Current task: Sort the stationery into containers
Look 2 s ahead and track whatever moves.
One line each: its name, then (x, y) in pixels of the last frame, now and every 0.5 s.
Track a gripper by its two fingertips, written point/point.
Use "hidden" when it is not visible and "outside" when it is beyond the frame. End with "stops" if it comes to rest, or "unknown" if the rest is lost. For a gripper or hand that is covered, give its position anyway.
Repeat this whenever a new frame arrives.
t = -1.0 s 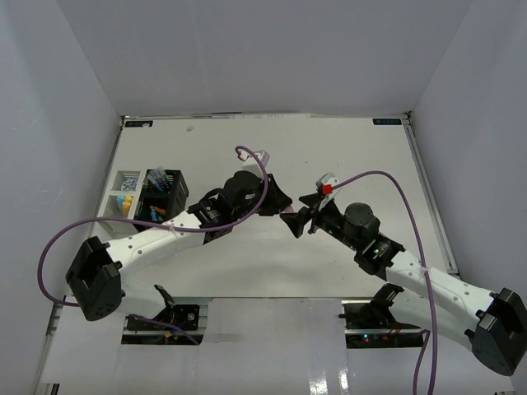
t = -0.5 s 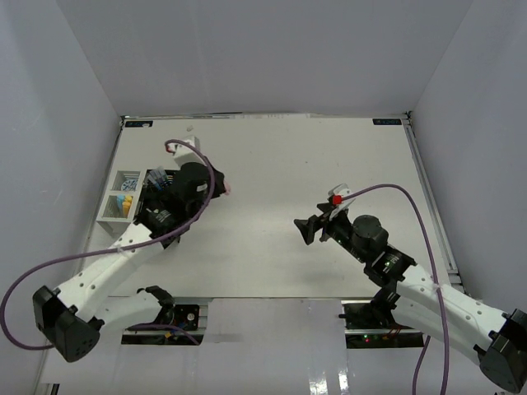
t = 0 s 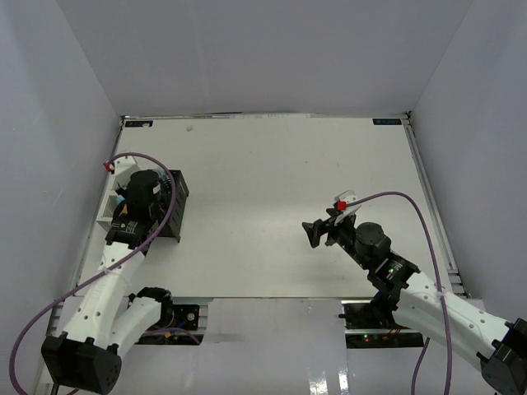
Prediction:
robot's left gripper: (142, 188)/(145, 186) (137, 199)/(155, 188) (125, 186)/(155, 173) (120, 215)/(151, 212) (110, 239)/(139, 236)
robot's right gripper: (303, 222)/(326, 209) (306, 222)/(329, 209) (325, 207)/(352, 197) (368, 216)/(398, 208) (363, 222)/(392, 214)

